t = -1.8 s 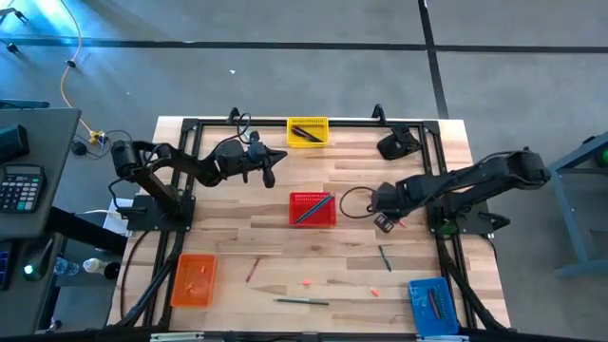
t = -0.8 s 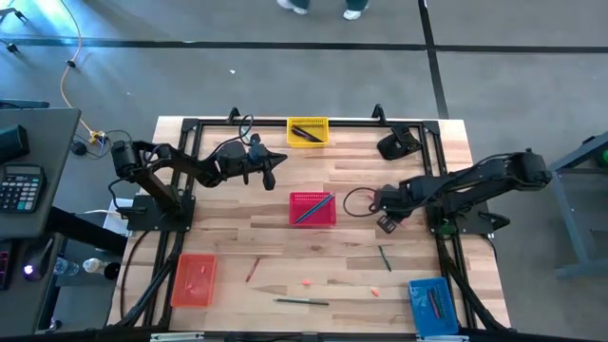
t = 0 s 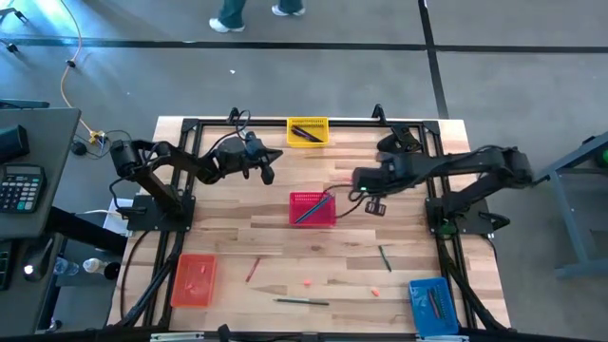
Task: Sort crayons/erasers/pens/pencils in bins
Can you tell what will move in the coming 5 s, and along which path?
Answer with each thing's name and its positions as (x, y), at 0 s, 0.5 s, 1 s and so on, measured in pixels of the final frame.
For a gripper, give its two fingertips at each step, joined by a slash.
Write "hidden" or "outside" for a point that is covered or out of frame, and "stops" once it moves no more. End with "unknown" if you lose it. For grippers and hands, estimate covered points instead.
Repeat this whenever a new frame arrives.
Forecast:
robot's left gripper: (282, 153)/(283, 153) (282, 153)/(283, 154) (282, 154)/(282, 154) (283, 155)/(283, 155) (283, 155)/(283, 155) (283, 155)/(283, 155) (283, 155)/(283, 155) (286, 162)/(286, 162) (287, 199)/(287, 199) (285, 208)/(285, 209) (287, 201)/(287, 201)
robot's right gripper: (371, 186)/(372, 186) (340, 186)/(340, 185) (326, 196)/(326, 196) (326, 200)/(325, 200) (324, 205)/(323, 205) (324, 202)/(323, 202) (324, 199)/(324, 199) (325, 201)/(321, 197) (334, 187)/(334, 186) (344, 185)/(344, 185) (346, 185)/(346, 185)

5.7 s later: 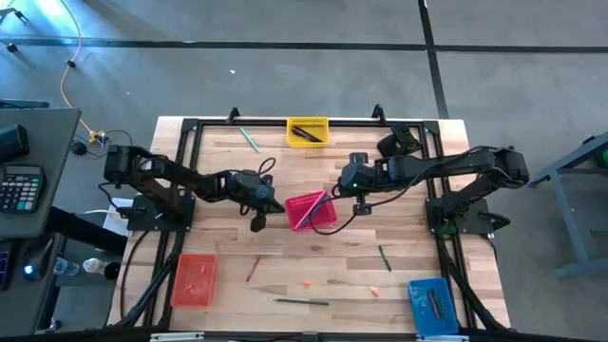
robot's left gripper: (284, 211)/(284, 212) (290, 200)/(290, 200) (287, 179)/(287, 179) (278, 167)/(278, 167) stops
robot's right gripper: (346, 185)/(346, 185) (346, 185)/(346, 185) (353, 196)/(353, 196) (369, 229)/(369, 229) (380, 249)/(386, 247) (377, 254)/(382, 252) (379, 255)/(379, 255) (381, 261)/(382, 261) (424, 292)/(424, 292) (425, 299)/(426, 298) (424, 301)/(431, 297)

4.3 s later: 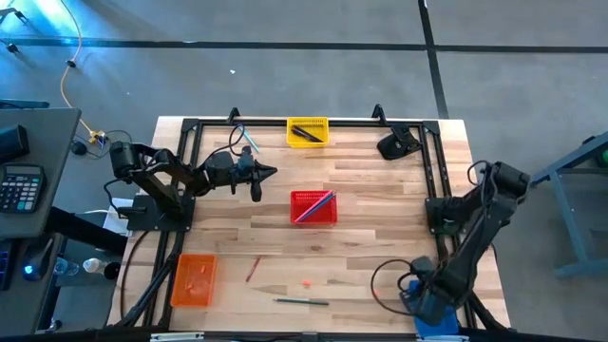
robot's left gripper: (277, 170)/(277, 171) (277, 170)/(277, 170) (277, 171)/(277, 171) (285, 188)/(285, 188) (292, 230)/(292, 231) (304, 279)/(303, 282) (309, 283)/(309, 291) (308, 277)/(309, 282) (310, 276)/(310, 278) (281, 274)/(282, 274) (206, 293)/(206, 293)
robot's right gripper: (429, 296)/(430, 296) (424, 299)/(428, 297) (407, 272)/(409, 271) (350, 226)/(350, 226) (338, 201)/(338, 201) (337, 211)/(337, 211) (339, 224)/(339, 224) (341, 232)/(341, 232) stops

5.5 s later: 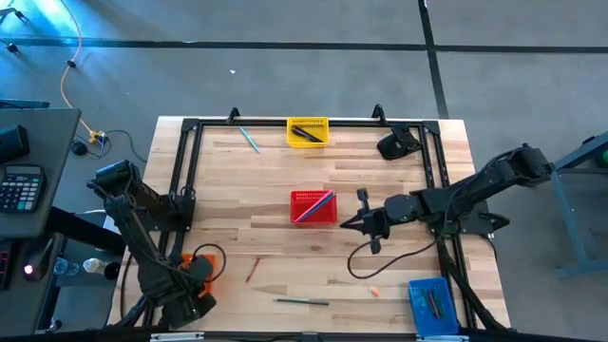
red crayon: (253, 270) (253, 270) (253, 270) hidden hidden hidden hidden (276, 254) (298, 238) (313, 219) (317, 213)
robot's left gripper: (197, 284)/(199, 286) (200, 277)/(204, 285) (237, 275)/(240, 280) (247, 268)/(252, 276) (249, 270)/(254, 277) (250, 272)/(251, 273) (257, 268)/(257, 268) (274, 257)/(274, 257) (299, 243)/(299, 244) (316, 219)/(316, 219) (318, 214)/(318, 214)
robot's right gripper: (340, 227)/(340, 227) (338, 217)/(338, 217) (337, 209)/(337, 209) (337, 209)/(337, 209) (337, 208)/(337, 208) (337, 209)/(337, 209) (337, 209)/(337, 209) (338, 210)/(338, 210) (345, 209)/(345, 209) (336, 210)/(335, 206) (325, 211)/(323, 201)

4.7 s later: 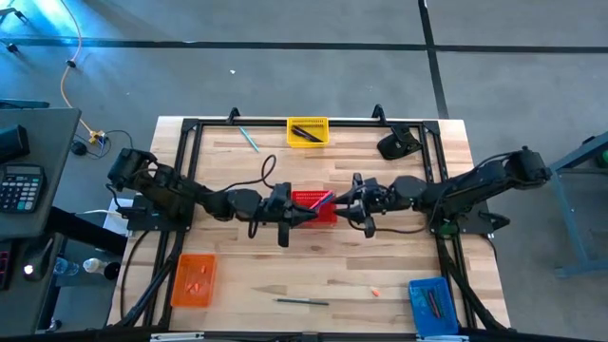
red crayon: (316, 212) (317, 213) (316, 212) (311, 205) (306, 199) (328, 215) (349, 234) hidden hidden hidden (431, 303)
robot's left gripper: (317, 214)/(317, 214) (318, 215)/(318, 215) (318, 214)/(318, 214) (318, 212)/(317, 217) (303, 192)/(303, 204) (294, 190)/(294, 202) (289, 181)/(290, 191) (289, 183)/(290, 194) (289, 183)/(290, 193) (289, 183)/(290, 192) (289, 179)/(289, 180)
robot's right gripper: (332, 211)/(330, 203) (317, 212)/(316, 202) (314, 209)/(313, 204) (313, 203)/(313, 202) (304, 200)/(304, 199) (317, 204)/(317, 203) (387, 263)/(388, 263) (425, 297)/(426, 297) (427, 296)/(430, 294) (428, 299)/(432, 296) (385, 253)/(385, 253)

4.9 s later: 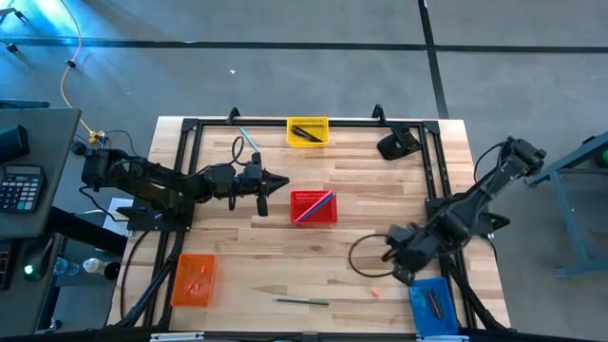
light teal pen: (249, 140) (249, 140) (249, 140) hidden hidden hidden hidden (246, 140) (249, 139) (251, 139) (276, 130)
robot's left gripper: (289, 180)/(290, 181) (290, 177)/(290, 177) (277, 143)/(277, 144) (257, 138)/(265, 139) (251, 147)/(260, 146) (250, 150)/(259, 149) (246, 152)/(255, 152) (248, 153)/(254, 153) (248, 155)/(249, 155) (246, 157)/(247, 158) (266, 144)/(267, 145)
robot's right gripper: (394, 263)/(394, 263) (353, 236)/(353, 236) (343, 210)/(343, 210) (340, 189)/(340, 189) (342, 185)/(342, 185) (341, 199)/(341, 199) stops

